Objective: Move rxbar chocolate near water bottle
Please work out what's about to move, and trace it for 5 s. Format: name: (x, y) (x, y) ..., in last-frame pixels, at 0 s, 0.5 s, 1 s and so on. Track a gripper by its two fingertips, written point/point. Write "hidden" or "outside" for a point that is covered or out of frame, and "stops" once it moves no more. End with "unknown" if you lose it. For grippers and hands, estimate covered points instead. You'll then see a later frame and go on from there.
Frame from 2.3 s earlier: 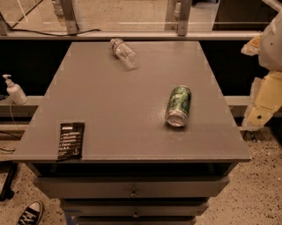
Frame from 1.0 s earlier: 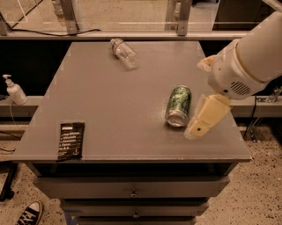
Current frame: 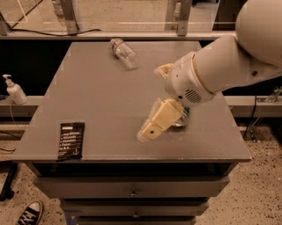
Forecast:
black rxbar chocolate bar: (71, 141) (71, 141) (71, 141) (71, 141) (71, 141) (71, 137) (72, 133) (72, 133) stops
robot gripper: (141, 138)/(156, 72) (123, 139)/(135, 74) (102, 146)/(111, 84) (85, 155)/(97, 96) (73, 162)/(89, 105) (67, 153)/(80, 115) (68, 141)/(73, 130) (72, 144)/(75, 136) (72, 145)/(75, 138) (69, 136)/(71, 130) (69, 136)/(72, 130)

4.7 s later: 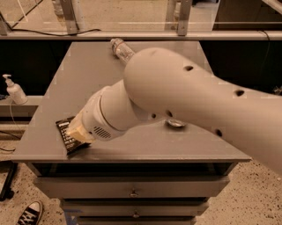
black rxbar chocolate bar: (73, 135) (73, 135) (73, 135) (73, 135) (73, 135) (73, 135) (66, 140) (67, 139) (70, 137) (76, 124) (78, 121)
robot gripper: (67, 133)/(70, 127) (69, 138)/(71, 131) (61, 153)/(79, 122) (55, 166)/(86, 113) (58, 163)/(84, 119) (61, 159)/(81, 125) (63, 154)/(76, 132) (65, 153)/(78, 132) (68, 150)/(80, 129) (75, 137)/(86, 116) (77, 133)/(88, 112)

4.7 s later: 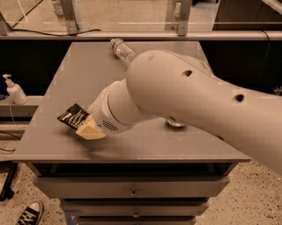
black rxbar chocolate bar: (78, 120) (78, 121) (91, 116) (108, 108) (121, 98) (133, 89) (146, 76) (159, 63) (167, 57) (168, 56) (162, 60)
robot gripper: (77, 133)/(88, 112) (77, 134)/(88, 112) (89, 129)/(100, 107) (106, 120)/(116, 99) (119, 110)/(129, 90) (132, 100)/(142, 81) (144, 87)/(154, 69) (157, 73)/(166, 56) (166, 66)/(174, 51) (168, 64)/(175, 50) (162, 66)/(169, 54)

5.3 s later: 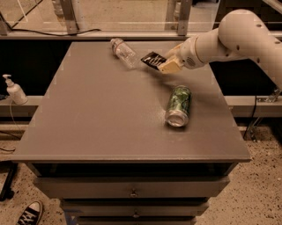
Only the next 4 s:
black rxbar chocolate bar: (157, 62) (155, 66) (155, 69) (155, 70) (157, 72) stops
robot gripper: (159, 68)/(165, 56) (157, 71)/(163, 60) (157, 73)/(163, 62) (156, 76)/(165, 60) (155, 83)/(172, 53) (158, 83)/(181, 46) (165, 76)/(194, 38) (185, 67)/(224, 24) (206, 59)/(253, 11)

